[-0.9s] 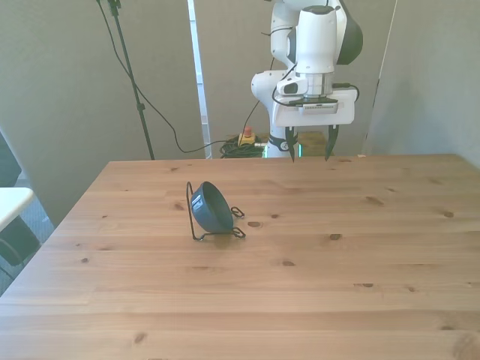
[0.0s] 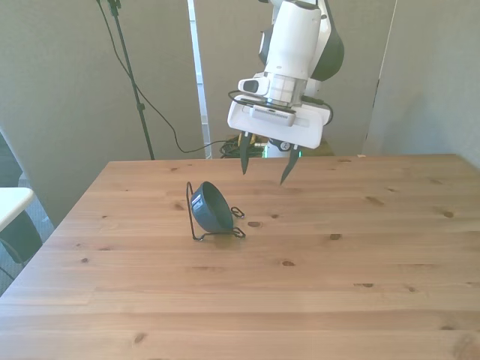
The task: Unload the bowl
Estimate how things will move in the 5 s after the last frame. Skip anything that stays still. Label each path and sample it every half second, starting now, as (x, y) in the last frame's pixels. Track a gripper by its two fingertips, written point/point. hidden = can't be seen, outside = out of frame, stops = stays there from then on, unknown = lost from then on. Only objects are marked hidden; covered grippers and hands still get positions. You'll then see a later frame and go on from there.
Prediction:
blue bowl: (211, 208) (211, 208) (211, 208) (211, 208) (211, 208) (213, 199) (212, 200) (255, 200) (310, 200) (341, 204) (336, 207)
gripper: (246, 171)/(280, 181) (224, 168)/(253, 183) (198, 174)/(223, 195) (193, 173)/(217, 195) (190, 175)/(207, 192) (192, 183)/(200, 191) (197, 187)/(198, 187) (212, 179)/(212, 179) (293, 190)/(293, 190) (318, 201)/(318, 201) (310, 207)/(310, 207)

